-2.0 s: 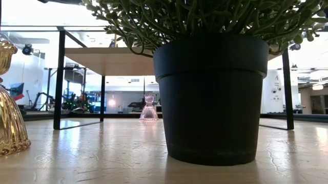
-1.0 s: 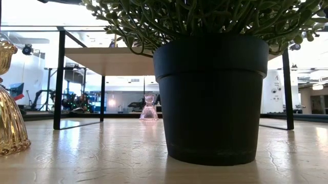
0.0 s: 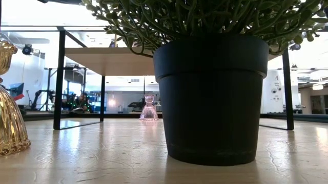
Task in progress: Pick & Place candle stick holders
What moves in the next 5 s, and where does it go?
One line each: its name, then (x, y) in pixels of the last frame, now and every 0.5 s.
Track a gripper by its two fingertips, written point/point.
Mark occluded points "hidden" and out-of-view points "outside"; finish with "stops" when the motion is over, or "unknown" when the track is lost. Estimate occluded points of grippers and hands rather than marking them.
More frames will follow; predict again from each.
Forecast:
robot's right gripper: (192, 46)/(193, 45) (196, 46)/(197, 44) (195, 45)/(196, 43) (194, 43)/(195, 41) (192, 38)/(193, 36) (194, 24)/(195, 23) outside outside (282, 0)/(280, 6) (285, 25)/(284, 28) (276, 23)/(276, 26)

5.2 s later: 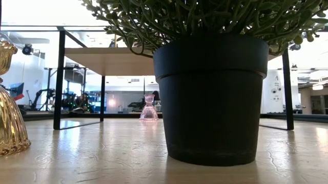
robot's left gripper: outside outside (62, 19)/(61, 18) stops
robot's right gripper: (276, 23)/(276, 26) (278, 24)/(278, 26) (280, 14)/(278, 18) outside outside outside outside outside outside outside outside

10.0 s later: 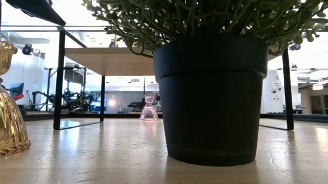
robot's right gripper: outside outside outside outside outside (159, 14)/(159, 14) (162, 26)/(162, 26) (162, 30)/(162, 30) (161, 32)/(162, 32) (163, 33)/(163, 33) (163, 36)/(167, 37)

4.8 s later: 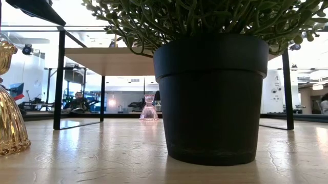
robot's left gripper: (64, 20)/(63, 19) (64, 20)/(63, 19) (64, 20)/(63, 19) (64, 20)/(63, 20) (64, 20)/(63, 19) (64, 20)/(63, 19) (68, 17)/(67, 16) (66, 18)/(65, 18) (61, 31)/(62, 30) (59, 30)/(61, 29) (64, 17)/(65, 16)
robot's right gripper: (163, 35)/(165, 36) (162, 35)/(168, 37) (165, 34)/(172, 38) (172, 14)/(178, 21) outside outside outside outside outside outside outside

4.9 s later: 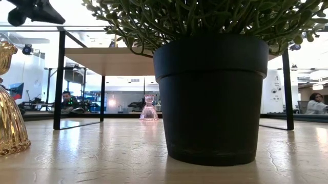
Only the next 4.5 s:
robot's left gripper: (64, 20)/(66, 18) outside outside outside (120, 34)/(122, 33) (126, 66)/(127, 65) (126, 68)/(126, 68) (123, 65)/(123, 65) (126, 63)/(126, 63) (133, 58)/(133, 58)

